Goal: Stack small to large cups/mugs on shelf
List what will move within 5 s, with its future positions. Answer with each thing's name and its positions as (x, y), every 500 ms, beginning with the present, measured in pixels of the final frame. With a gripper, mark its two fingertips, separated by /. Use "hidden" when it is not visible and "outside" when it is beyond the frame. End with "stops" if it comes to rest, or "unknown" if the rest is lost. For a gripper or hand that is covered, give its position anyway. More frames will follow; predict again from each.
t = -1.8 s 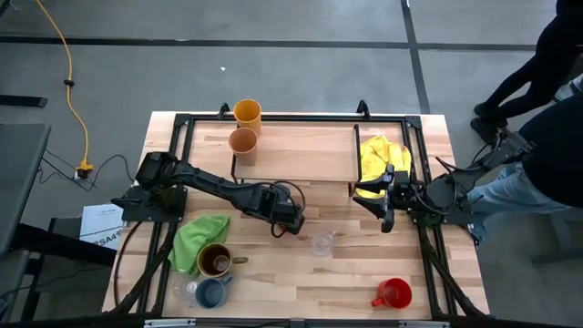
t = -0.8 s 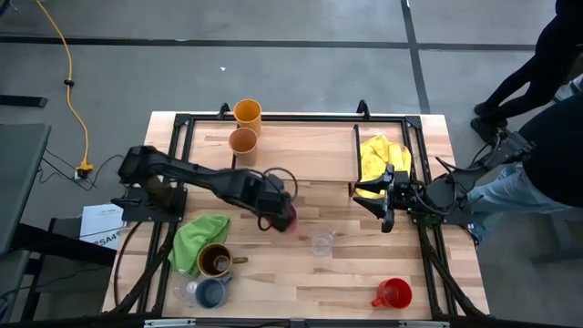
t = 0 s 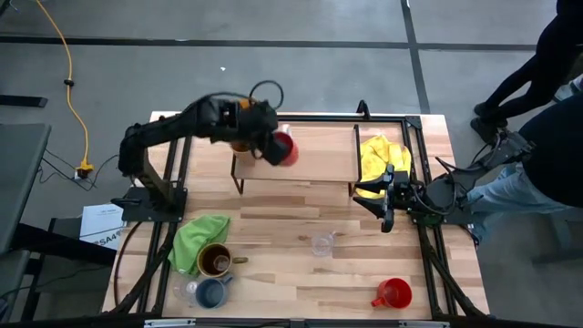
crimson cup with pale handle: (283, 148) (280, 138) (280, 136) (280, 133) (280, 131) (281, 132) (281, 133) (281, 133) hidden (281, 131) (279, 128)
robot's left gripper: (273, 140)/(273, 140) (270, 130)/(270, 130) (270, 127)/(271, 128) (270, 122)/(270, 123) (270, 120)/(272, 123) (272, 119)/(274, 121) (272, 118)/(275, 120) (273, 117)/(275, 119) (295, 153)/(295, 153) (297, 145)/(297, 145) (289, 135)/(289, 135)

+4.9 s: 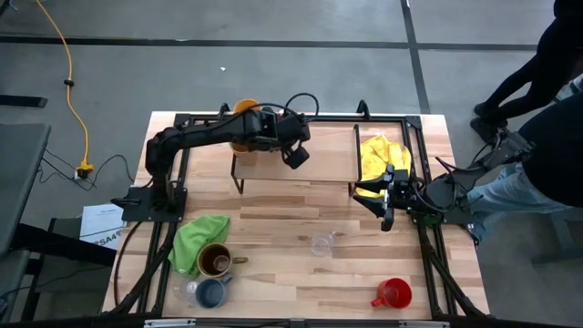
robot's left gripper: (290, 137)/(290, 137) (286, 133)/(286, 133) (285, 132)/(285, 132) (282, 133)/(282, 133) (290, 145)/(290, 145) (311, 192)/(311, 192) (280, 219)/(280, 219) (238, 202)/(238, 202) (230, 198)/(230, 198) (237, 203)/(236, 211) (222, 227)/(221, 237)
robot's right gripper: (353, 196)/(354, 185) (353, 196)/(354, 185) (353, 196)/(354, 185) (353, 196)/(354, 185) (353, 196)/(354, 185) (353, 197)/(354, 186) (353, 202)/(353, 190) (354, 195)/(355, 184) (342, 199)/(345, 187) stops

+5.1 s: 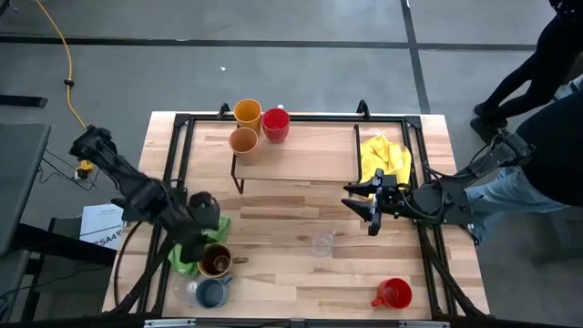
olive-brown ceramic mug: (216, 261) (216, 261) (216, 261) (217, 261) (222, 255) (228, 247) (231, 244) (231, 244) (232, 245) (234, 245) (249, 243)
robot's left gripper: (217, 233)/(216, 243) (212, 239)/(212, 254) (213, 241)/(214, 254) (214, 246)/(215, 250) (219, 240)/(219, 241) (232, 227)/(232, 229) (229, 226)/(231, 236) (232, 227)/(233, 241) (234, 227)/(235, 238) (235, 231)/(235, 232) (248, 225)/(249, 226)

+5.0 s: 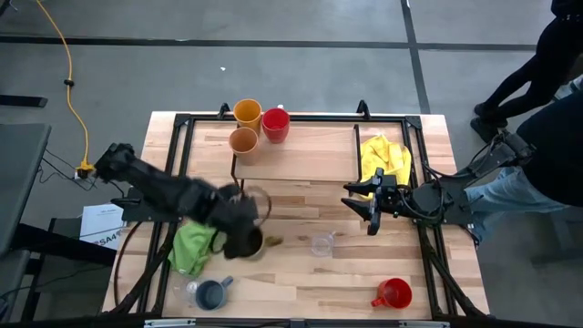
olive-brown ceramic mug: (249, 243) (278, 175) (280, 169) (278, 161) (277, 157) (278, 155) stops
robot's left gripper: (248, 225)/(249, 226) (268, 164)/(269, 165) (270, 158)/(271, 159) (270, 146)/(271, 147) (266, 145)/(267, 147) (268, 145)/(270, 147) (267, 144)/(271, 147) (265, 140)/(272, 148) (266, 138)/(274, 147) (270, 137)/(278, 146) (268, 132)/(277, 140)

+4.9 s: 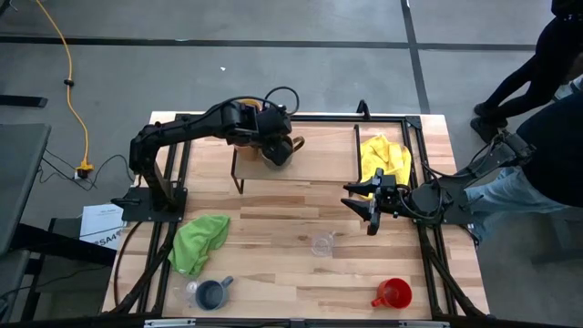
robot's left gripper: (269, 133)/(277, 141) (274, 127)/(282, 135) (284, 131)/(286, 135) (272, 189)/(273, 189) (242, 193)/(242, 194) (236, 182)/(236, 185) stops
robot's right gripper: (341, 199)/(343, 188) (341, 199)/(343, 188) (341, 199)/(343, 188) (341, 200)/(343, 188) (341, 198)/(344, 186) (341, 194)/(344, 182) (340, 200)/(342, 187) (340, 213)/(340, 200) (382, 276)/(382, 263) (405, 287)/(406, 273) (399, 282)/(401, 269)

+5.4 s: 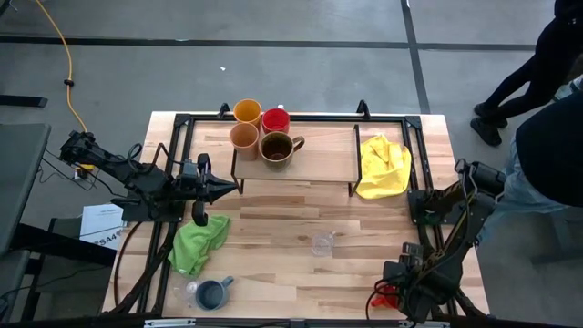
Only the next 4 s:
bright red mug: (394, 293) (394, 293) (388, 287) (355, 256) (314, 214) (305, 208) (307, 207) (315, 188) (333, 135)
robot's left gripper: (237, 186)/(237, 186) (237, 186)/(237, 186) (237, 186)/(237, 186) (237, 185)/(237, 185) (238, 189)/(238, 189) (249, 202)/(249, 202) stops
robot's right gripper: (398, 283)/(400, 270) (397, 281)/(398, 272) (397, 276)/(398, 276) (363, 238)/(363, 238) (320, 199)/(320, 199) (316, 194)/(316, 194) (316, 194)/(316, 194) (329, 169)/(329, 169) (351, 116)/(351, 116)

